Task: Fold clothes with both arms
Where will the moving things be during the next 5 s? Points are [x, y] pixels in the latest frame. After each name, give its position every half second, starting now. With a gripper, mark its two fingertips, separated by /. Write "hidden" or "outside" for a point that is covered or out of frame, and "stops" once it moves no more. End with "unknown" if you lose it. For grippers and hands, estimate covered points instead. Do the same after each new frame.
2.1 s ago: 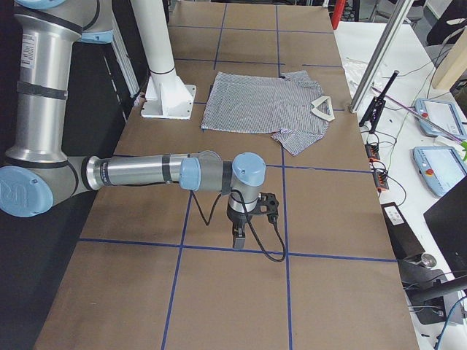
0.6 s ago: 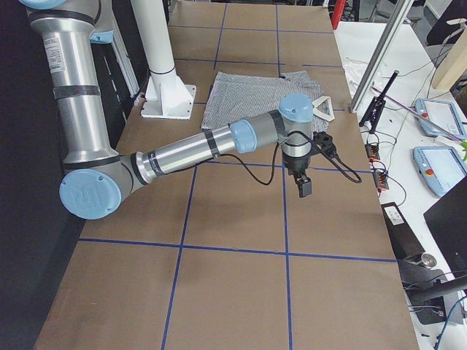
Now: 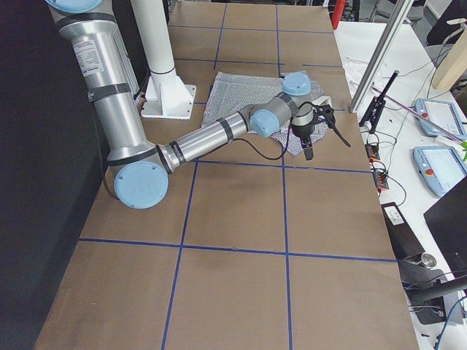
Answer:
robot's right gripper: [304, 142]/[309, 160] [306, 135]/[306, 146] [299, 140]/[299, 148] [296, 145]/[296, 153] [295, 148]/[295, 155] [294, 149]/[294, 156] [295, 153]/[295, 153] [297, 146]/[297, 146] [300, 117]/[300, 117] [301, 107]/[301, 107] [298, 104]/[297, 107]

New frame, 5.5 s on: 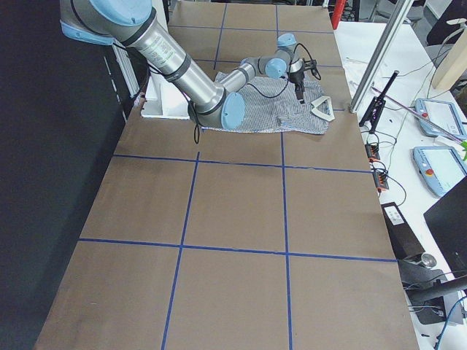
robot's left gripper: outside [295, 2]/[289, 8] [302, 29]/[300, 33] [306, 53]/[306, 58] [304, 65]/[304, 70] [306, 68]/[305, 72] [306, 70]/[305, 74] stops
robot's right gripper: [303, 93]/[303, 104] [313, 96]/[316, 108] [317, 123]/[323, 139] [313, 150]/[322, 169] [312, 154]/[321, 173] stops

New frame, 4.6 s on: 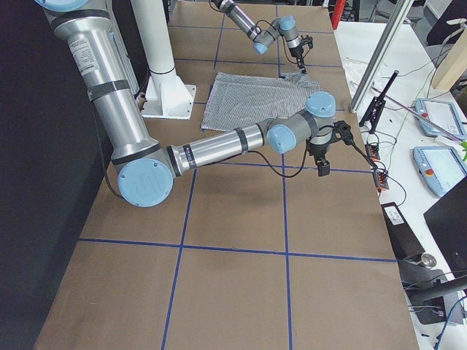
robot's left gripper: [303, 75]/[303, 75] [304, 73]/[304, 73] [298, 87]/[298, 87] [296, 89]/[296, 92] [291, 80]/[290, 89] [277, 66]/[275, 74] [252, 60]/[250, 66] [228, 68]/[228, 72] [220, 72]/[220, 76] stops
robot's right gripper: [312, 156]/[321, 175] [312, 156]/[321, 175] [312, 155]/[321, 174] [313, 154]/[322, 173] [309, 138]/[315, 156] [276, 111]/[275, 127] [230, 102]/[226, 117] [211, 101]/[206, 115] stops

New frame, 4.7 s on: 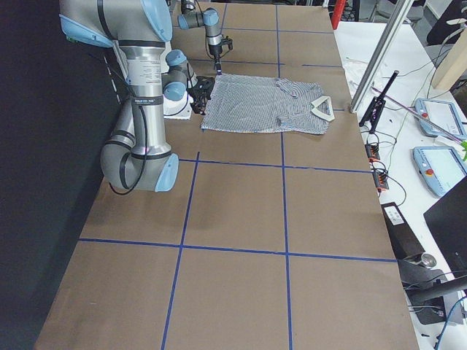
robot's right gripper: [210, 101]/[205, 115] [210, 101]/[205, 115] [210, 101]/[205, 115] [210, 101]/[205, 115] [210, 101]/[205, 115] [210, 101]/[205, 115] [210, 102]/[205, 116] [210, 102]/[204, 116] [210, 103]/[204, 116] [208, 111]/[203, 122] [207, 119]/[202, 127]

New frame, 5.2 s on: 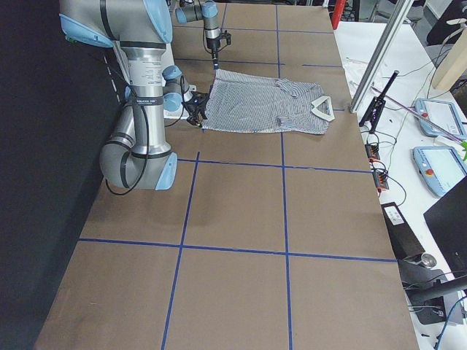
striped polo shirt: [263, 104] [263, 104] [263, 104] [257, 102] [250, 100] [245, 98] [260, 100] [265, 101] [268, 102] stops
robot's left gripper: [217, 72]/[217, 72] [217, 71]/[217, 71] [216, 71]/[216, 71] [216, 69]/[216, 69] [205, 43]/[205, 43] [211, 38]/[211, 38] [253, 35]/[253, 35] [279, 45]/[279, 45] [288, 55]/[288, 56] [285, 66]/[285, 67] [280, 61]/[278, 67]
robot's right gripper: [206, 120]/[202, 128] [206, 122]/[202, 128] [206, 123]/[204, 127] [208, 118]/[207, 118] [196, 94]/[195, 94] [200, 88]/[200, 89] [235, 85]/[235, 86] [271, 97]/[271, 98] [290, 115]/[290, 115] [292, 124]/[292, 124] [295, 120]/[294, 128]

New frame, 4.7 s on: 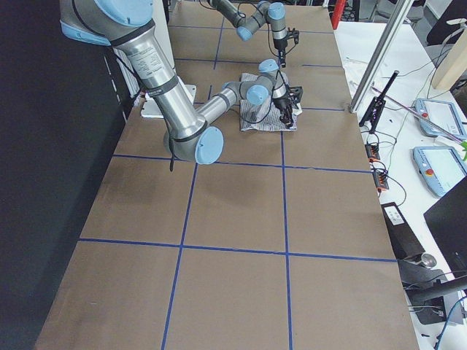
striped polo shirt: [269, 103] [269, 103] [269, 103] [268, 103] [268, 102] [268, 102] [277, 93] [289, 83] [293, 81] stops
robot's left gripper: [283, 67]/[283, 69] [276, 56]/[273, 64] [253, 65]/[252, 71] [244, 75]/[244, 79] [242, 78]/[242, 80] [243, 77]/[243, 77] [266, 64]/[266, 65] [303, 61]/[303, 62] [316, 58]/[316, 59] [317, 44]/[316, 53] [316, 42]/[314, 51]
robot's right gripper: [292, 124]/[291, 126] [295, 118]/[296, 129] [294, 117]/[296, 129] [294, 117]/[295, 130] [294, 118]/[295, 131] [294, 119]/[295, 131] [294, 119]/[295, 131] [294, 117]/[294, 130] [293, 115]/[293, 128] [293, 98]/[290, 110] [292, 89]/[288, 98]

